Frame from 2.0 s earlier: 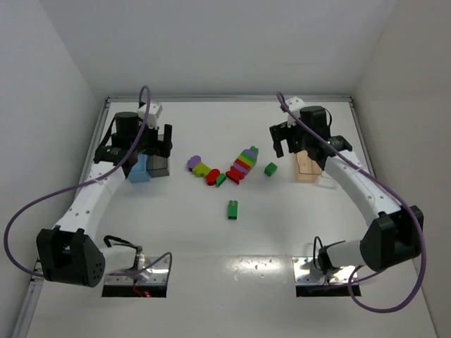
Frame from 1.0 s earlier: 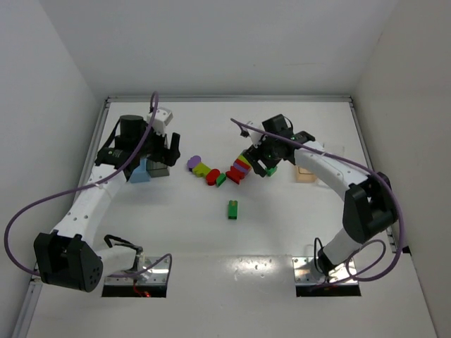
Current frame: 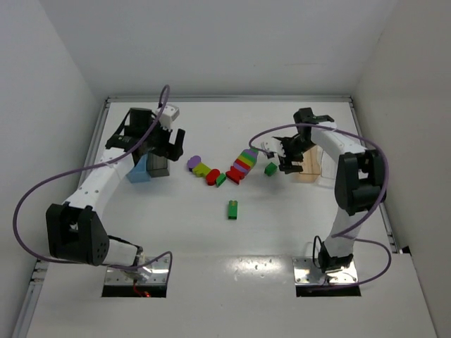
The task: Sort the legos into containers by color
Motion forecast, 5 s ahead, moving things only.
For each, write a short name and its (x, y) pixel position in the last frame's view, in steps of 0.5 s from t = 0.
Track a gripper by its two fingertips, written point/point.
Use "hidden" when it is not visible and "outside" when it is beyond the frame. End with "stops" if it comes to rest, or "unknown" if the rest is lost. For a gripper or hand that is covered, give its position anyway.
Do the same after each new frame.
small green lego piece: (269, 171) (269, 171) (269, 171) (269, 171) (267, 170) (258, 167) (234, 161) (227, 162) (225, 163) (224, 163) (218, 159)
green square lego brick: (272, 168) (272, 168) (272, 168) (272, 168) (270, 167) (261, 166) (237, 162) (231, 164) stops
robot's left gripper: (162, 143)/(182, 152) (164, 141)/(184, 149) (166, 141)/(186, 149) (166, 141)/(186, 149) (168, 143)/(187, 151) (184, 158)/(197, 172) (210, 159)/(217, 175) (220, 157)/(226, 174) (227, 161)/(230, 172) (227, 163)/(229, 169) (222, 160)/(224, 166)
robot's right gripper: (285, 173)/(280, 156) (285, 178)/(277, 161) (280, 175)/(271, 158) (275, 173)/(267, 161) (273, 173)/(269, 166) (262, 170)/(262, 163) (238, 167)/(239, 161) (232, 169)/(232, 163) (229, 171)/(229, 164) stops

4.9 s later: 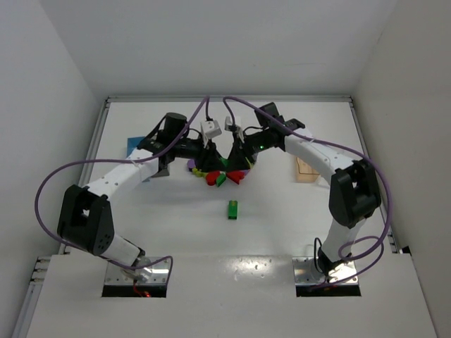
small green lego piece: (222, 162) (204, 149) hidden hidden (135, 165) (141, 170) stops
green square lego brick: (227, 164) (232, 168) (233, 168) (226, 156) (217, 148) (201, 141) (171, 138) (149, 146) (133, 154) (136, 157) (138, 155)
robot's left gripper: (223, 161)/(225, 167) (207, 148)/(209, 154) (169, 137)/(175, 140) (134, 150)/(142, 150) (131, 162)/(139, 161) (128, 152)/(142, 150) (71, 114)/(96, 110) (63, 133)/(86, 127) (64, 137)/(87, 130) stops
robot's right gripper: (228, 170)/(228, 163) (233, 173)/(234, 167) (237, 175)/(238, 169) (226, 160)/(228, 155) (216, 151)/(219, 146) (207, 147)/(210, 142) (169, 143)/(173, 138) (146, 147)/(150, 142) (129, 160)/(132, 154) (135, 161)/(139, 155) (132, 161)/(140, 151)

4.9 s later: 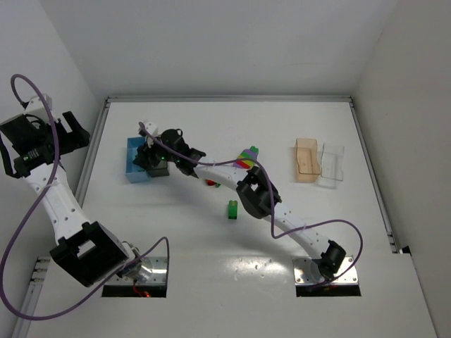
robot's left gripper: (64, 140)/(87, 133) (72, 138)/(94, 134) (133, 135)/(150, 144) (182, 152)/(195, 164) (188, 162)/(199, 172) (183, 159)/(194, 167) (180, 157)/(191, 164) (172, 156)/(183, 161) stops
robot's right gripper: (133, 162)/(140, 152) (135, 154)/(144, 142) (228, 105)/(241, 93) (259, 202)/(263, 190) (257, 195)/(249, 182) (253, 208)/(241, 199) (240, 200)/(229, 193) (239, 208)/(227, 201) (239, 211)/(227, 205) (238, 212)/(230, 207) (240, 211)/(232, 206)

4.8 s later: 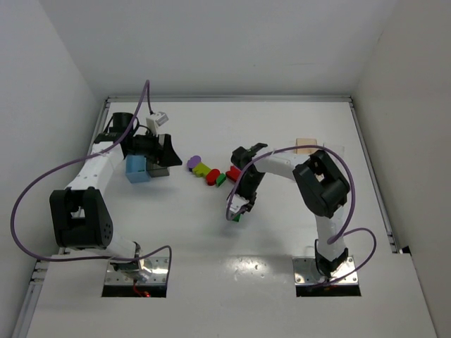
green studded lego brick: (235, 218) (230, 209) (225, 199) (224, 198) (225, 198) (224, 198) (224, 197) (223, 197) (224, 193) (224, 186) (219, 186)
green studded lego brick: (237, 213) (234, 205) (230, 198) (229, 198) (230, 197) (229, 197) (229, 198) (228, 198) (229, 194) (230, 187) (224, 187)
robot's left gripper: (171, 157)/(182, 162) (172, 158)/(182, 163) (172, 157)/(183, 162) (172, 156)/(183, 160) (172, 155)/(183, 160) (172, 155)/(183, 160) (172, 155)/(183, 160) (172, 155)/(183, 160) (173, 160)/(183, 166) (183, 171)/(188, 185) (196, 175)/(196, 193)
robot's right gripper: (241, 212)/(233, 208) (234, 205)/(229, 198) (230, 198)/(230, 190) (231, 200)/(232, 191) (233, 204)/(233, 192) (233, 201)/(233, 192) (235, 203)/(234, 194) (234, 202)/(234, 195) (235, 203)/(235, 196) (236, 192)/(235, 184) (230, 192)/(229, 185)

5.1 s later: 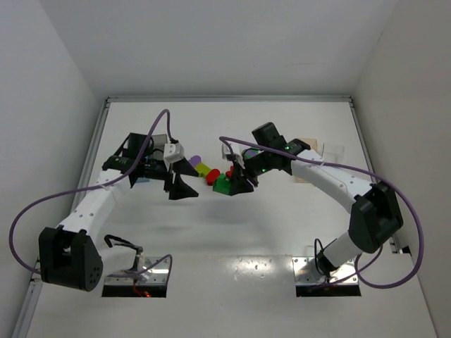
green studded lego brick: (217, 185) (214, 186) (211, 186) (210, 185) (190, 169) hidden hidden (135, 167) stops
green studded lego brick: (223, 187) (219, 187) (217, 187) (216, 187) (224, 191) (228, 192) (227, 191) (224, 187) (214, 180) (204, 179) (201, 180)
green rounded lego brick: (228, 189) (225, 189) (223, 189) (222, 189) (230, 193) (233, 194) (233, 193) (230, 189) (219, 182) (209, 181) (206, 182)
robot's left gripper: (199, 175)/(199, 194) (206, 175)/(205, 193) (212, 176)/(211, 192) (212, 180)/(212, 187) (195, 167)/(197, 174) (148, 152)/(154, 154) (135, 153)/(143, 153) (135, 151)/(149, 151) (189, 168)/(189, 178) (194, 169)/(193, 179) (198, 162)/(199, 173)
robot's right gripper: (229, 193)/(228, 185) (225, 193)/(224, 186) (222, 194)/(221, 186) (221, 192)/(220, 185) (231, 201)/(231, 194) (232, 197)/(232, 190) (232, 198)/(231, 190) (229, 194)/(229, 187) (217, 181)/(216, 174) (208, 187)/(207, 180) (204, 185)/(204, 179)

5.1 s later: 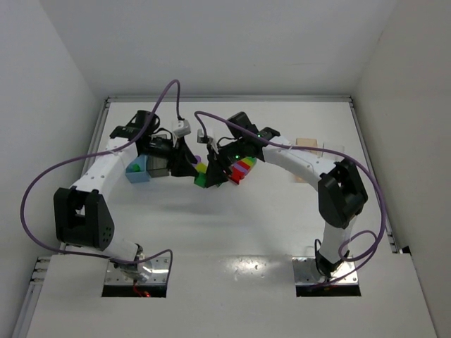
green studded lego brick: (201, 180) (202, 185) (202, 187) (201, 182) (200, 182) (188, 177) (152, 166) (132, 164) stops
green rounded lego brick: (206, 182) (207, 187) (207, 188) (207, 183) (206, 183) (209, 181) (217, 175) (211, 164) (197, 153) (159, 153) (140, 162)
robot's left gripper: (198, 163)/(200, 174) (200, 168)/(200, 182) (200, 176)/(197, 190) (201, 181)/(198, 194) (201, 181)/(200, 187) (190, 176)/(191, 181) (146, 166)/(151, 169) (131, 162)/(138, 163) (127, 158)/(140, 158) (86, 126)/(112, 123) (81, 137)/(102, 132)
robot's right gripper: (205, 185)/(204, 179) (207, 188)/(206, 183) (206, 190)/(205, 185) (207, 187)/(206, 181) (206, 187)/(206, 181) (211, 185)/(211, 179) (218, 178)/(219, 172) (214, 169)/(215, 163) (205, 163)/(207, 157) (157, 153)/(159, 147) (139, 163)/(142, 158)

